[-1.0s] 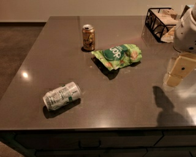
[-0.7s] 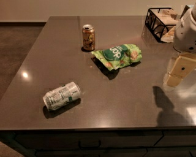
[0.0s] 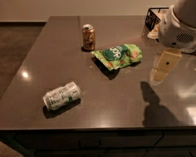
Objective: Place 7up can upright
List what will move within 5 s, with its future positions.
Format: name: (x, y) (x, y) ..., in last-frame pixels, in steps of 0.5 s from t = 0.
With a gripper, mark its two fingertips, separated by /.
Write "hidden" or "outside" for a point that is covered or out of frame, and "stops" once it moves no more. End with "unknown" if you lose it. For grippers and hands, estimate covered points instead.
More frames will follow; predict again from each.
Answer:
robot gripper with tan fingers: (154, 83)/(149, 36) (140, 84)/(133, 38) (125, 88)/(116, 44) (112, 96)/(101, 52) (98, 102)/(86, 60) (87, 107)/(74, 67) (80, 112)/(66, 73) (74, 116)/(59, 78) (72, 118)/(57, 82) (66, 112)/(59, 89) (66, 107)/(62, 88)

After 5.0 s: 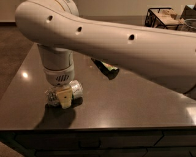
silver and green 7up can: (64, 93) (68, 81) (71, 74) (73, 68) (76, 66) (78, 68) (81, 70) (81, 73) (81, 76) stops
robot gripper with tan fingers: (66, 107)/(62, 88) (69, 93)/(67, 75) (69, 85)/(71, 66) (68, 80)/(73, 60) (69, 77)/(74, 58) (71, 77)/(76, 59) (74, 78)/(78, 61) (75, 82)/(78, 64) (75, 85)/(77, 67) (74, 85)/(77, 67) (73, 85)/(77, 67)

